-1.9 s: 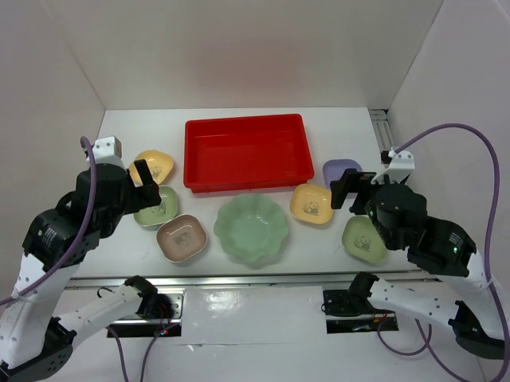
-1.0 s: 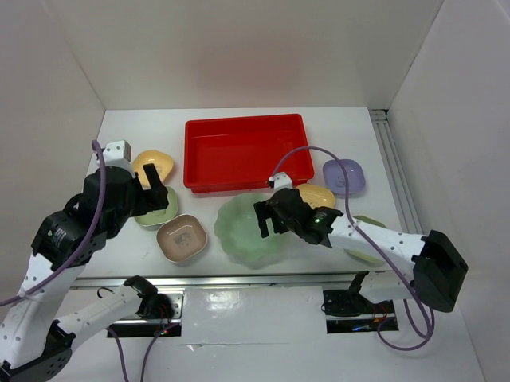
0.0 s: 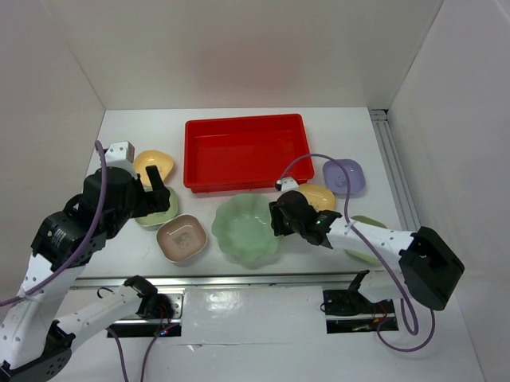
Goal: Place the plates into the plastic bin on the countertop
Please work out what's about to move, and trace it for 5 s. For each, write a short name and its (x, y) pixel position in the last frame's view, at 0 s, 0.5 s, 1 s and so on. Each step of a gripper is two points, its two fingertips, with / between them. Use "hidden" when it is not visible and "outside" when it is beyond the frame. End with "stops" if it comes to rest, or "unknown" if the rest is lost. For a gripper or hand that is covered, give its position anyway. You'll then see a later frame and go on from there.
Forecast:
large green scalloped plate: (249, 228) (249, 219) (249, 210) (251, 158) (250, 141) (247, 145) stops
yellow square plate: (312, 204) hidden hidden (312, 204) (312, 204) (312, 204) (312, 204) (312, 204) (310, 204) (304, 203) (298, 192)
robot's left gripper: (135, 194)/(169, 190) (135, 194)/(169, 189) (136, 194)/(170, 189) (143, 194)/(176, 190) (157, 207)/(188, 204) (161, 208)/(191, 205) (173, 208)/(201, 207) (177, 208)/(205, 205) (173, 213)/(201, 208) (168, 221)/(196, 212) (174, 233)/(202, 224)
robot's right gripper: (272, 224)/(283, 221) (274, 220)/(274, 220) (279, 215)/(279, 215) (279, 161)/(279, 161) (272, 144)/(272, 144) (257, 140)/(277, 142) (292, 157)/(318, 161) (317, 199)/(340, 206) (320, 213)/(334, 218) (323, 210)/(323, 210) (322, 200)/(322, 200)

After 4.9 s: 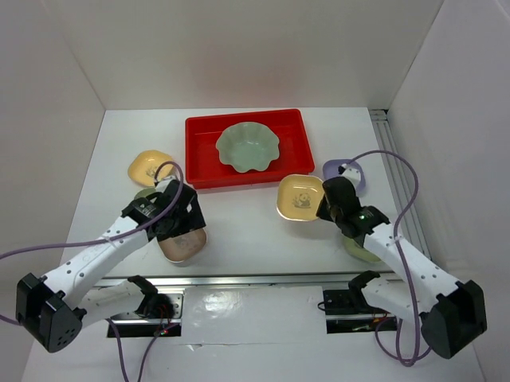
yellow square plate: (300, 197) (279, 154) (262, 133) (254, 137) (249, 150) stops
brown square plate: (182, 238) (182, 238) (182, 238) (182, 238) (182, 238) (182, 238) (182, 238) (182, 238) (194, 232) (231, 228) (242, 181)
robot's left gripper: (172, 232)/(200, 223) (181, 234)/(208, 225) (185, 233)/(211, 224) (184, 233)/(210, 223) (175, 233)/(203, 223) (153, 241)/(180, 225) (147, 262)/(169, 241) (165, 261)/(172, 253) (174, 252)/(176, 250) (204, 248)/(205, 247) (221, 189)/(222, 188)
robot's right gripper: (322, 206)/(322, 206) (299, 159)/(299, 159) (281, 138)/(281, 138) (270, 135)/(273, 135) (261, 142)/(271, 143) (252, 124)/(271, 124) (258, 133)/(277, 133) (255, 132)/(273, 131) (255, 131)/(274, 130) (262, 124)/(281, 124) (307, 95)/(330, 99)

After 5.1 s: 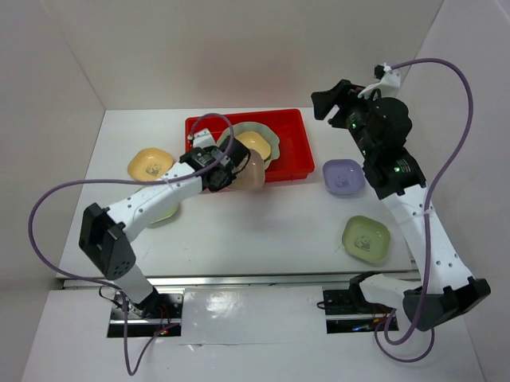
brown square plate: (242, 169) (260, 133) (253, 143) (251, 145) (250, 147) stops
purple square plate: (344, 177) (344, 177) (344, 177) (344, 177) (344, 177) (344, 177) (344, 177) (346, 175) (348, 161) (323, 133) (267, 123)
robot's left gripper: (218, 181)/(220, 180) (239, 147)/(241, 146) (235, 158)/(237, 157) (232, 159)/(238, 153) (234, 145)/(255, 127) (210, 174)/(236, 163) (202, 197)/(231, 192) (180, 190)/(210, 184) (169, 196)/(199, 188) (166, 204)/(196, 196) (158, 202)/(187, 192)
robot's right gripper: (313, 92)/(336, 97) (310, 105)/(333, 109) (309, 111)/(331, 116) (309, 114)/(331, 118) (309, 117)/(332, 122) (346, 163)/(368, 175) (354, 175)/(373, 185) (364, 186)/(368, 188) (364, 179)/(365, 180) (360, 139)/(361, 140) (293, 126)/(294, 126)

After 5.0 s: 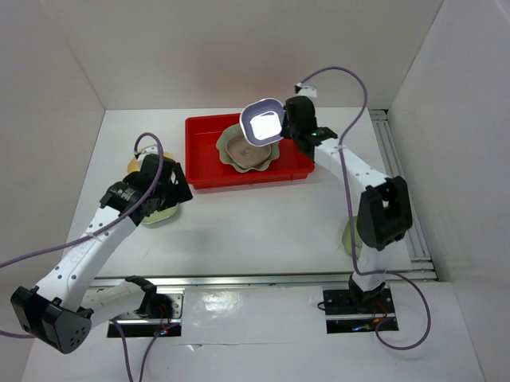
purple square plate: (263, 123) (247, 134) (245, 140) (247, 146) stops
green square plate: (155, 202) (155, 202) (155, 202) (155, 202) (153, 204) (154, 195) (175, 170) (228, 140) (245, 132) (250, 142) (248, 146)
robot's left gripper: (157, 202)/(186, 192) (142, 208)/(166, 192) (127, 214)/(149, 194) (120, 226)/(140, 205) (132, 224)/(138, 217) (135, 218)/(135, 218) (146, 182)/(146, 182) (219, 158)/(219, 158) (236, 148)/(236, 148) (239, 162)/(245, 152) (230, 148)/(247, 126)
robot's right gripper: (287, 126)/(288, 126) (266, 136)/(267, 136) (256, 132)/(274, 131) (257, 113)/(281, 111) (260, 113)/(285, 110) (270, 109)/(295, 107) (286, 108)/(311, 110) (320, 98)/(346, 109) (321, 110)/(347, 122) (319, 112)/(345, 123) (314, 120)/(341, 129)

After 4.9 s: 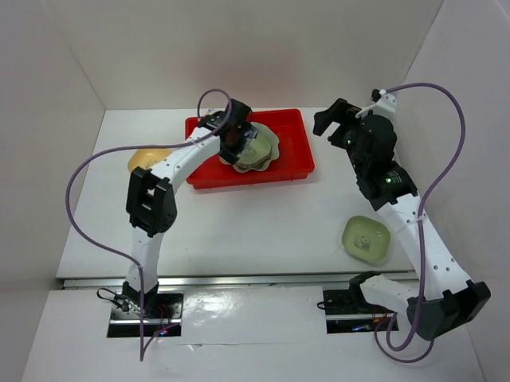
yellow square plate: (151, 162) (151, 162) (151, 162) (151, 162) (153, 159) (168, 108) (225, 118) (243, 123) (246, 137) (248, 145) (248, 146)
robot's left gripper: (237, 157)/(252, 136) (134, 145)/(144, 120) (134, 176)/(144, 155) (141, 190)/(151, 172) (147, 177)/(147, 176) (152, 135)/(153, 134) (204, 131)/(205, 130) (225, 127)/(227, 127) (219, 134)/(232, 134) (208, 121)/(233, 121) (258, 165)/(282, 169)
robot's right gripper: (317, 114)/(343, 124) (312, 140)/(338, 146) (312, 142)/(339, 148) (309, 145)/(336, 151) (310, 145)/(336, 151) (321, 147)/(349, 155) (358, 162)/(385, 180) (361, 165)/(389, 183) (356, 166)/(384, 182) (354, 168)/(381, 183) (362, 160)/(390, 176)

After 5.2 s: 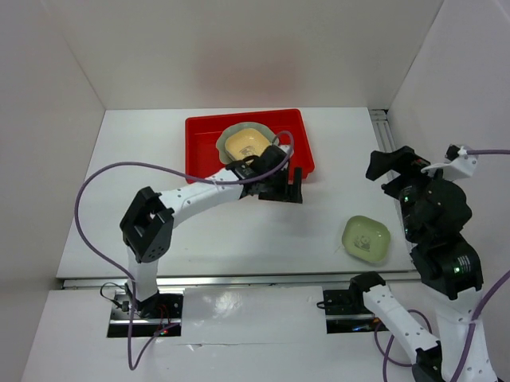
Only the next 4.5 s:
green square plate: (366, 240) (366, 240) (365, 238) (357, 227) (325, 191) (253, 126) (247, 134) (248, 143) stops
robot's left gripper: (277, 199)/(301, 200) (323, 237)/(348, 235) (337, 226)/(354, 224) (337, 227)/(338, 227) (308, 182)/(309, 182) (229, 133)/(229, 133) (227, 142)/(227, 142) (229, 148)/(235, 142) (217, 142)/(242, 127) (165, 199)/(194, 191)
robot's right gripper: (374, 149)/(403, 164) (378, 136)/(408, 148) (379, 136)/(410, 146) (379, 136)/(410, 146) (380, 137)/(409, 146) (376, 136)/(404, 145) (372, 136)/(400, 145) (371, 136)/(399, 145) (353, 138)/(383, 145) (358, 152)/(391, 157)

